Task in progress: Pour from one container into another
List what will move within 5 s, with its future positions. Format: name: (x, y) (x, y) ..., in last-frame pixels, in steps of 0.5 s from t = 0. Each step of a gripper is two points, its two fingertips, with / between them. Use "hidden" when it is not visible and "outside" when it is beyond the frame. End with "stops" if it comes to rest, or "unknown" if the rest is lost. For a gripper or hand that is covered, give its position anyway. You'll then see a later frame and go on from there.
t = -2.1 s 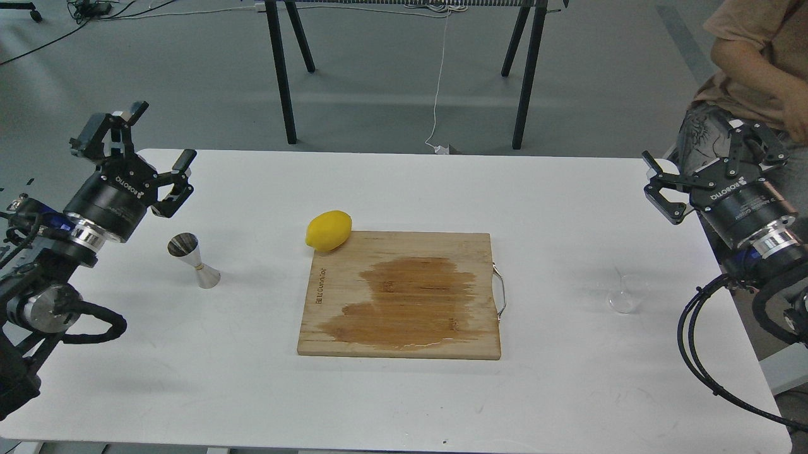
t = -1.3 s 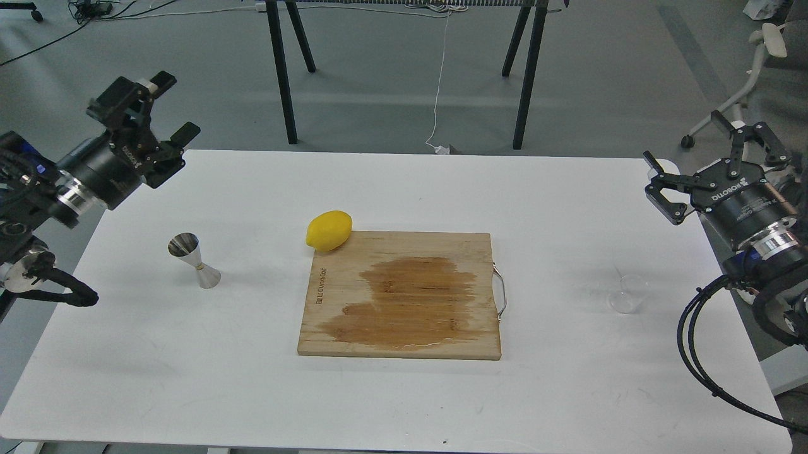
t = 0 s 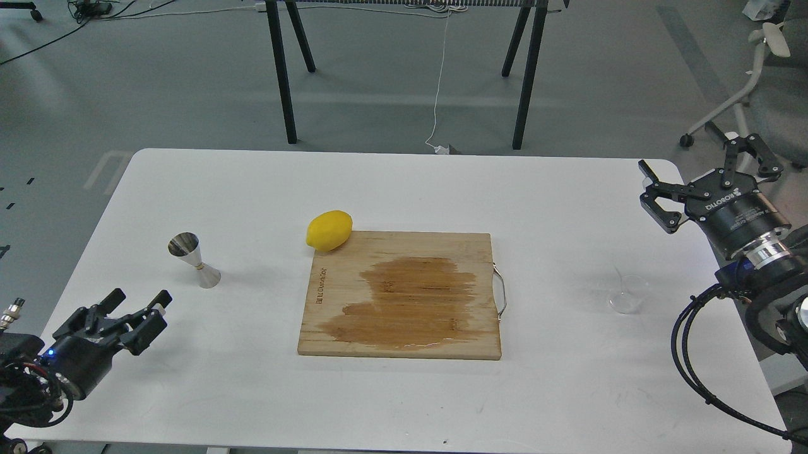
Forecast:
steel jigger: (194, 261) (194, 261) (194, 261) (194, 261) (197, 252) (230, 185) (397, 153) (434, 250) (415, 273) (417, 280) (417, 283)
left gripper: (120, 294)/(165, 298) (162, 285)/(206, 286) (170, 272)/(211, 272) (177, 265)/(215, 263) (193, 250)/(214, 248) (230, 181)/(248, 179) (396, 148)/(414, 151) (427, 244)/(452, 251) (405, 265)/(434, 272) (400, 267)/(437, 280) (398, 273)/(439, 296)
right gripper: (641, 163)/(708, 125) (645, 164)/(713, 126) (646, 164)/(714, 127) (648, 165)/(716, 127) (649, 165)/(717, 127) (648, 165)/(717, 126) (650, 176)/(717, 140) (653, 179)/(720, 142) stops

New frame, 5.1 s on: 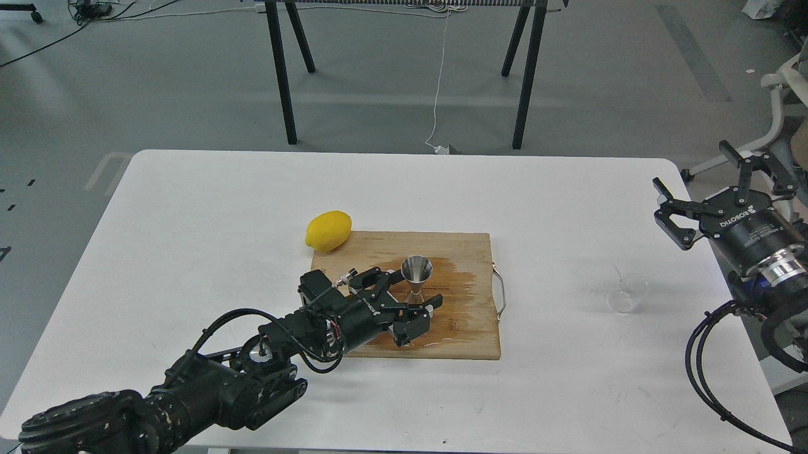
left gripper: (398, 275)/(439, 300) (378, 268)/(411, 296) (331, 246)/(359, 266) (238, 172)/(234, 193) (230, 156)/(232, 193) (218, 144)/(232, 188) (216, 143)/(232, 189) (217, 145)/(232, 192) stops
right gripper: (655, 180)/(723, 144) (654, 180)/(722, 143) (652, 180)/(718, 143) (637, 158)/(702, 114) (650, 232)/(711, 204) (667, 320)/(723, 312) (639, 330)/(692, 325) (619, 317)/(670, 311) (612, 302)/(661, 298) (607, 298)/(649, 295) (607, 292)/(641, 288)

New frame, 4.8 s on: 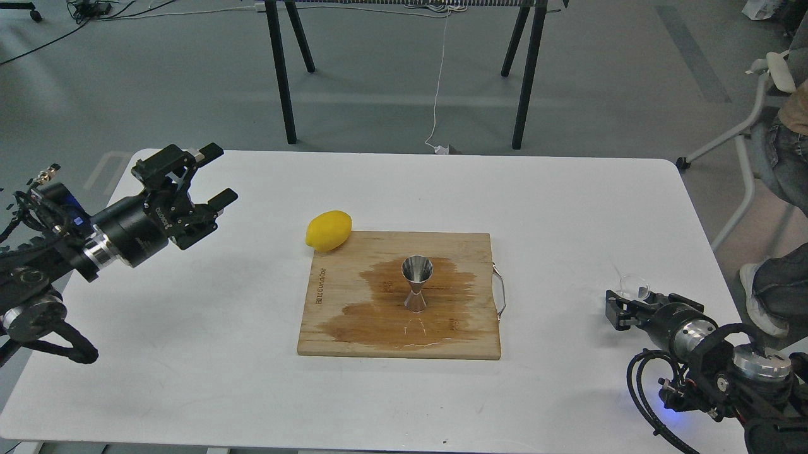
small clear glass beaker: (627, 290) (622, 281) (566, 121) (474, 181) (447, 225) (436, 214) (426, 216) (420, 219) (434, 218) (540, 182) (635, 219)
left gripper: (218, 150)/(234, 194) (217, 151)/(232, 195) (221, 151)/(237, 197) (223, 152)/(238, 197) (220, 156)/(236, 200) (223, 158)/(238, 203) (223, 161)/(238, 206) stops
right gripper: (610, 295)/(645, 293) (602, 286)/(634, 281) (552, 137)/(596, 116) (484, 200)/(479, 161) (454, 233)/(441, 203) (444, 223)/(430, 197) (432, 224)/(418, 199) (423, 223)/(410, 205) (431, 219)/(425, 208) (527, 190)/(553, 177) (616, 223)/(651, 217)

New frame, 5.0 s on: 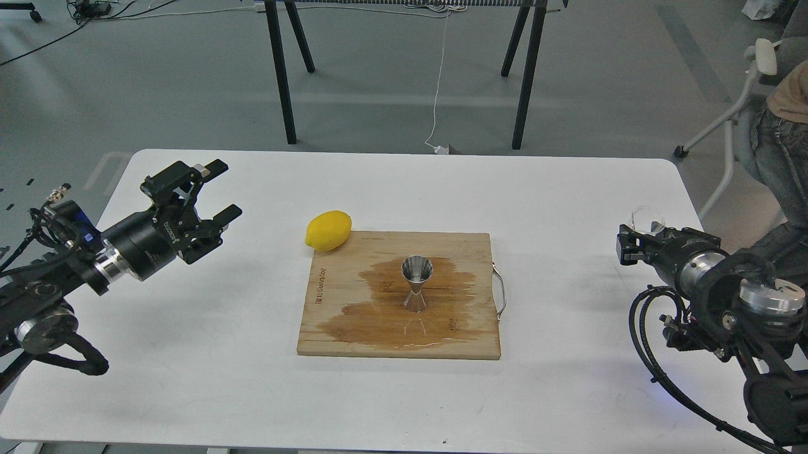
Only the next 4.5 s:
small clear glass beaker: (644, 230) (643, 271) (637, 283) (635, 283) stops
right gripper: (624, 232)/(658, 228) (624, 272)/(657, 271) (618, 284)/(650, 283) (615, 284)/(647, 283) (613, 283)/(646, 281) (609, 289)/(640, 285) (610, 290)/(641, 287) (611, 289)/(643, 286) (608, 291)/(647, 286) (603, 291)/(654, 285)

